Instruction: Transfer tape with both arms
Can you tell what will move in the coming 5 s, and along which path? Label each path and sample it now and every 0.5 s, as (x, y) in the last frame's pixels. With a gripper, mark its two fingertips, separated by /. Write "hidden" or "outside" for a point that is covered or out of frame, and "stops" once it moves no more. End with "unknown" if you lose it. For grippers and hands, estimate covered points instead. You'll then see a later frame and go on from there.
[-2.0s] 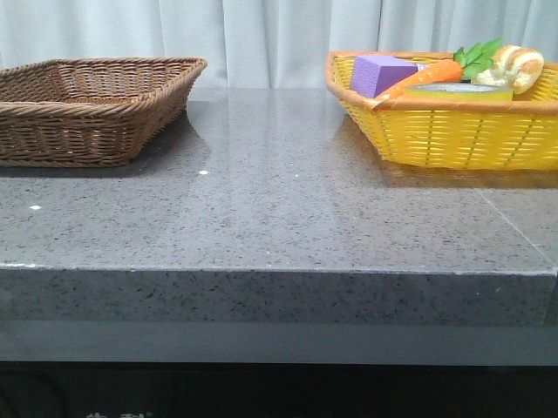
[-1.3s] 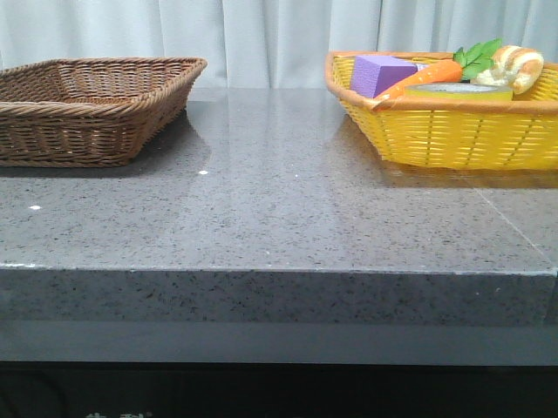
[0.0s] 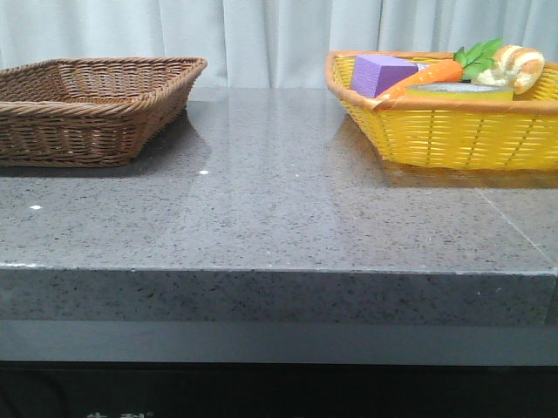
yellow tape roll: (459, 108) (459, 108) (459, 108) (459, 108) (459, 108) (462, 107) (472, 72) hidden (260, 3) (229, 144) (214, 196)
toy carrot with leaves: (438, 75) (438, 75) (438, 75) (438, 75) (438, 75) (439, 75) (449, 85) (467, 100) (471, 103) stops
robot's right gripper: outside outside outside outside (491, 38)/(550, 50) (473, 97)/(522, 105) (491, 91)/(512, 95) outside outside (263, 113)/(288, 112) (242, 154)/(272, 150)

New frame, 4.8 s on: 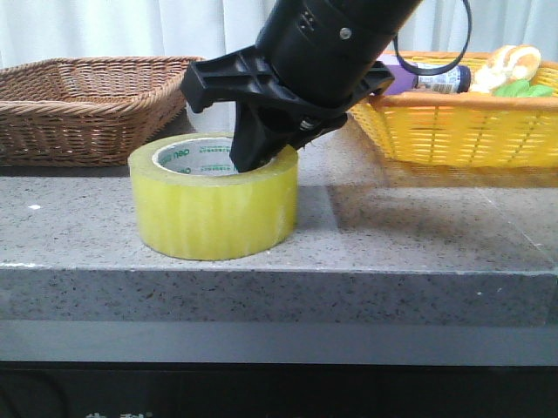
yellow tape roll: (214, 196) (214, 196) (214, 196) (214, 196) (214, 196) (214, 196) (214, 196) (214, 196) (214, 196) (216, 91) (146, 14)
robot's left gripper: outside outside outside outside outside outside outside (77, 123)/(150, 113) (150, 189)/(213, 187) (178, 150)/(200, 149) outside
robot's right gripper: (249, 157)/(273, 154) (222, 131)/(274, 126) outside outside outside stops

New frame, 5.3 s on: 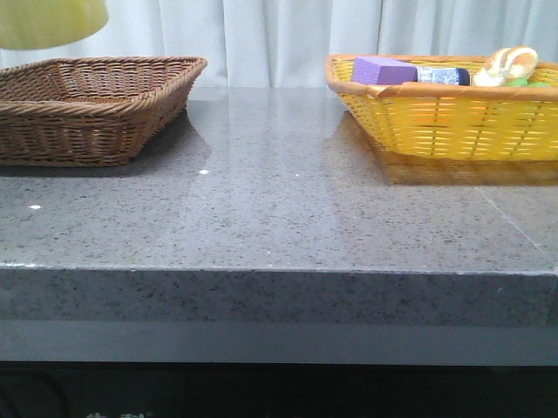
yellow tape roll: (44, 13) (60, 104) stops
robot's left gripper: outside (9, 88)/(35, 87) outside/(30, 36) outside outside stops

